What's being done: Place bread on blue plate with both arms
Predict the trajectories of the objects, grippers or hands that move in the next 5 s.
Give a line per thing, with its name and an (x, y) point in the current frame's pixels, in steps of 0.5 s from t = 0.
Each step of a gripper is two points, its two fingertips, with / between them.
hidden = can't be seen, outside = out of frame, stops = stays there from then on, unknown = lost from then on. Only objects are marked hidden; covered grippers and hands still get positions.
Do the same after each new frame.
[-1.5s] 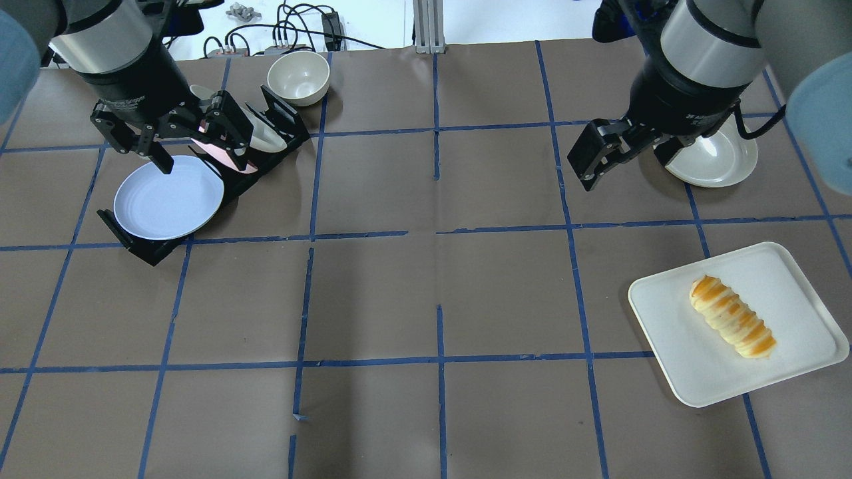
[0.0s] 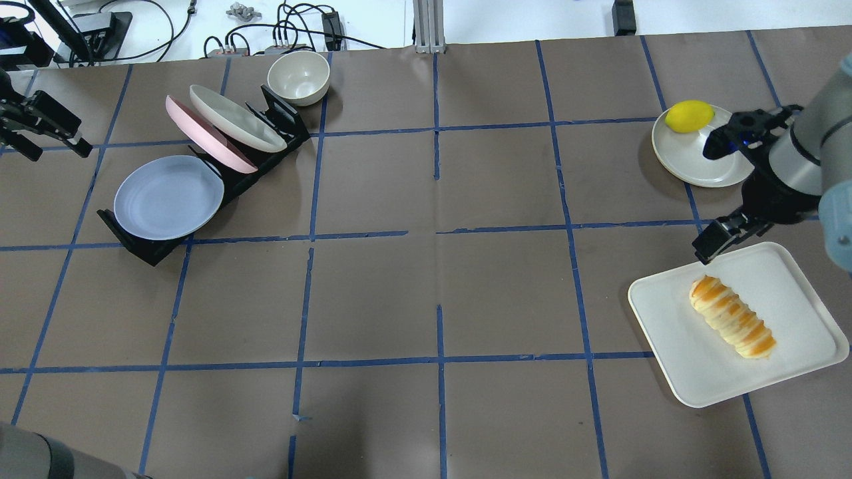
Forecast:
blue plate: (168, 197) (168, 197) (168, 197) (169, 196) (160, 191) (141, 182) (116, 181) (183, 172) (290, 187) (371, 205) (404, 219)
golden bread roll: (732, 317) (732, 317) (732, 317) (732, 317) (737, 311) (750, 295) (744, 259) (698, 247) (677, 252) (657, 256) (628, 255)
robot's left gripper: (40, 155)/(86, 152) (75, 165)/(107, 157) (117, 193)/(142, 180) (133, 195)/(143, 189) (130, 188)/(133, 186) (108, 176)/(111, 174) (75, 176)/(78, 174) (131, 160)/(135, 157) (258, 171)/(263, 170) (341, 198)/(345, 197) (384, 222)/(388, 221)
robot's right gripper: (699, 256)/(750, 231) (693, 281)/(741, 259) (697, 286)/(740, 265) (694, 302)/(735, 283) (699, 309)/(730, 295) (727, 285)/(734, 283) (723, 235)/(730, 234) (672, 211)/(680, 210) (648, 216)/(657, 215) (645, 224)/(653, 223) (637, 231)/(645, 230)

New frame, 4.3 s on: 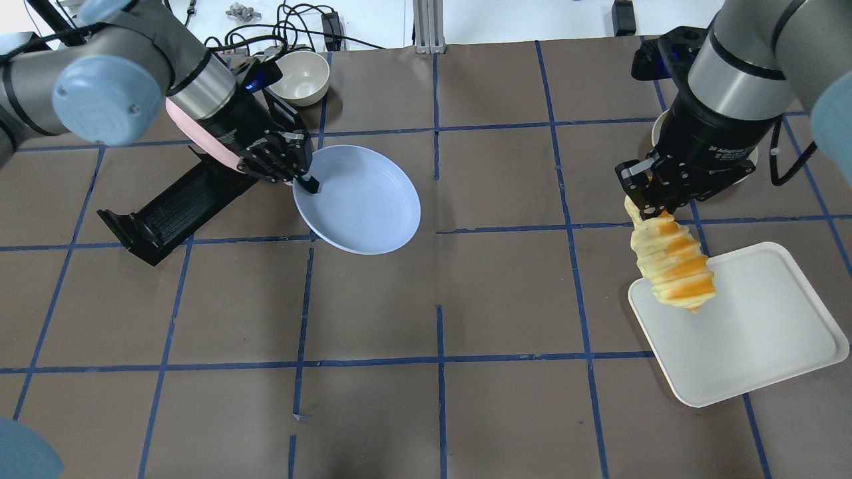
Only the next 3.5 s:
blue plate: (357, 200) (390, 213) (424, 227) (438, 235) stops
golden bread roll: (670, 257) (640, 255) (611, 254) (550, 244) (471, 229) (448, 228) (439, 225) (438, 225)
robot's left gripper: (310, 189)/(315, 187) (372, 213)/(376, 212) (386, 227)/(396, 223) (316, 203)/(357, 186) (228, 198)/(285, 187) (178, 196)/(245, 192) (169, 179)/(238, 174) (168, 176)/(237, 171)
robot's right gripper: (646, 220)/(654, 219) (642, 228)/(650, 227) (610, 228)/(618, 227) (534, 215)/(540, 214) (459, 202)/(465, 201) (433, 202)/(440, 201) (414, 190)/(451, 185) (439, 141)/(491, 133)

